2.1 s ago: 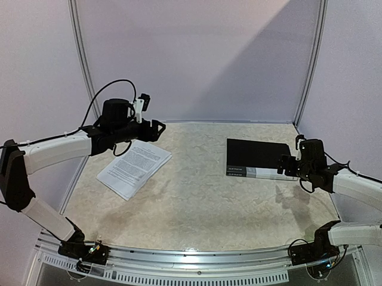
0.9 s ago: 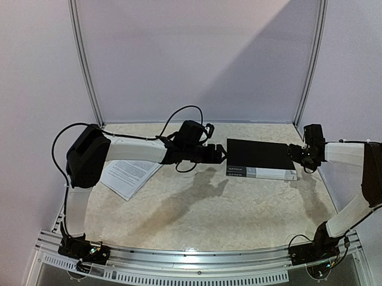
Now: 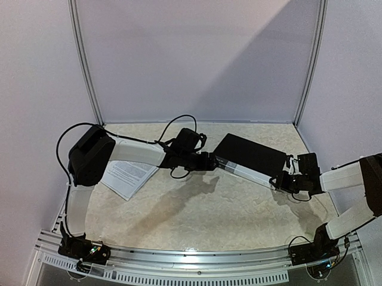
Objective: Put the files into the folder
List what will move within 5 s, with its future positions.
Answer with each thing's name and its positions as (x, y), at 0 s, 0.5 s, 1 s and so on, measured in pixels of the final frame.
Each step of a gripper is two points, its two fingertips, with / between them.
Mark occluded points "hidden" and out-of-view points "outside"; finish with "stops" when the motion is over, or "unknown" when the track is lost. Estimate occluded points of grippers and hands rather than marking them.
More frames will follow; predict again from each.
black clip folder: (249, 160) (247, 160) (247, 161) (246, 163) (243, 174) (237, 183) (237, 183) (237, 183) (237, 183) (235, 182) (231, 181)
robot's left gripper: (202, 164)/(217, 163) (194, 132)/(209, 131) (204, 146)/(217, 146) (210, 154)/(221, 155) (197, 161)/(209, 164) (185, 143)/(200, 149) (205, 163)/(221, 179) (184, 138)/(201, 142) (183, 159)/(198, 159) (186, 165)/(200, 164) (181, 158)/(197, 159)
robot's right gripper: (270, 180)/(277, 183) (250, 194)/(256, 196) (265, 168)/(280, 172) (261, 171)/(274, 174) (236, 198)/(245, 198) (230, 179)/(245, 179) (263, 173)/(278, 177) (272, 183)/(286, 189) (269, 193)/(282, 199) (264, 189)/(277, 195) (263, 193)/(272, 201)

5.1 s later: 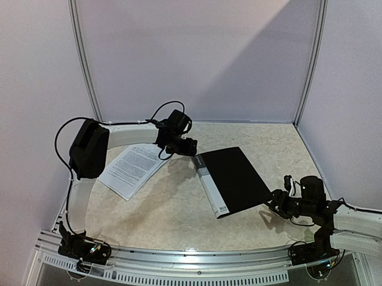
black clip folder: (230, 181) (230, 181) (230, 181) (229, 180) (228, 180) (229, 179) (224, 173) (193, 175) (189, 176) stops
robot's left gripper: (179, 150)/(196, 152) (195, 136)/(210, 140) (197, 154)/(208, 157) (195, 158)/(205, 160) (194, 157)/(203, 159) (194, 156)/(203, 157) (194, 156)/(204, 157) (165, 133)/(180, 132) (155, 136)/(172, 136) (161, 141)/(177, 144) (149, 148)/(164, 149)
robot's right gripper: (260, 199)/(269, 206) (243, 206)/(252, 212) (231, 203)/(239, 212) (234, 199)/(240, 209) (233, 202)/(238, 208) (235, 200)/(240, 203) (238, 199)/(238, 199) (215, 187)/(215, 187) (213, 197)/(229, 186) (214, 201)/(229, 193) (215, 206)/(230, 198)

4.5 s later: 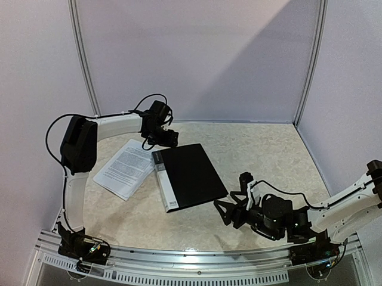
black clip folder: (187, 176) (188, 177) (189, 177) (189, 177) (204, 185) (219, 190) stops
stack of printed papers: (128, 169) (128, 169) (128, 169) (128, 169) (136, 169) stops
robot's left gripper: (160, 142)/(176, 144) (149, 148)/(164, 149) (156, 151)/(169, 151) (153, 152)/(167, 151) (163, 161)/(176, 160) (179, 167)/(193, 166) (177, 164)/(191, 165) (179, 162)/(194, 164) (183, 166)/(196, 168) stops
robot's right gripper: (214, 201)/(230, 193) (215, 207)/(230, 198) (218, 209)/(233, 200) (218, 210)/(232, 202) (220, 211)/(234, 206) (235, 210)/(244, 216) (232, 208)/(237, 218) (232, 213)/(236, 225) (230, 212)/(232, 224) stops

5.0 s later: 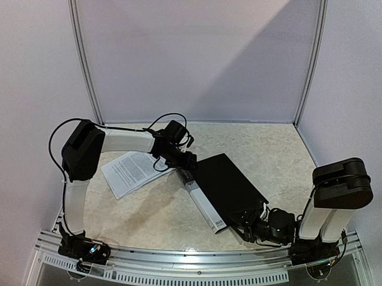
black clip folder: (222, 191) (222, 191) (222, 191) (231, 186) (237, 176) (237, 186) stops
robot's left gripper: (184, 166)/(197, 169) (185, 167)/(198, 169) (185, 167)/(198, 169) (191, 172)/(203, 173) (186, 152)/(201, 156) (175, 172)/(191, 177) (183, 180)/(199, 179) (189, 186)/(204, 182) (194, 172)/(209, 168) (208, 153)/(221, 151) (210, 140)/(227, 149)
robot's right gripper: (229, 213)/(231, 224) (228, 214)/(231, 224) (228, 211)/(230, 218) (231, 204)/(233, 208) (249, 194)/(250, 195) (246, 203)/(260, 208) (271, 182)/(293, 186) (272, 165)/(294, 169) (262, 179)/(279, 182) (252, 203)/(263, 204) (262, 182)/(279, 185)

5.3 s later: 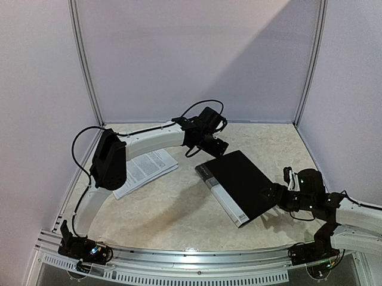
black clip folder: (239, 187) (239, 187) (239, 187) (239, 186) (238, 181) (239, 179) (237, 174) (228, 167) (222, 178) (216, 189) (221, 199)
robot's left gripper: (206, 142)/(223, 151) (200, 146)/(215, 152) (201, 151)/(215, 156) (201, 155)/(215, 159) (204, 158)/(217, 161) (206, 159)/(218, 163) (199, 155)/(212, 159) (175, 116)/(191, 110) (179, 140)/(186, 135) (177, 157)/(177, 157) (167, 185)/(171, 183)
robot's right gripper: (259, 192)/(272, 199) (253, 192)/(257, 204) (246, 203)/(252, 218) (243, 204)/(250, 219) (248, 192)/(252, 207) (250, 201)/(253, 203) (247, 200)/(247, 200) (238, 199)/(238, 199) (223, 208)/(223, 208) (210, 232)/(222, 209) (233, 194)/(249, 183)

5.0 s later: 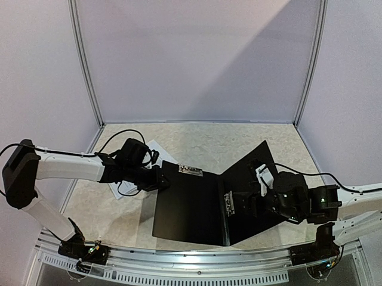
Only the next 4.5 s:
black clip folder: (221, 200) (223, 206) (223, 208) (223, 209) (221, 209) (216, 210) (215, 207) stops
robot's left gripper: (166, 185)/(171, 183) (159, 192)/(165, 192) (164, 182)/(176, 186) (183, 196)/(193, 206) (194, 208)/(200, 215) (190, 209)/(197, 214) (206, 191)/(213, 194) (207, 195)/(212, 196) (209, 198)/(214, 198) (210, 195)/(215, 195)
robot's right gripper: (234, 194)/(249, 184) (252, 201)/(264, 197) (247, 210)/(259, 205) (244, 207)/(256, 203) (237, 200)/(247, 198) (218, 194)/(225, 192) (221, 193)/(232, 190) (225, 204)/(230, 204) (225, 210)/(228, 210) (223, 212)/(226, 212)

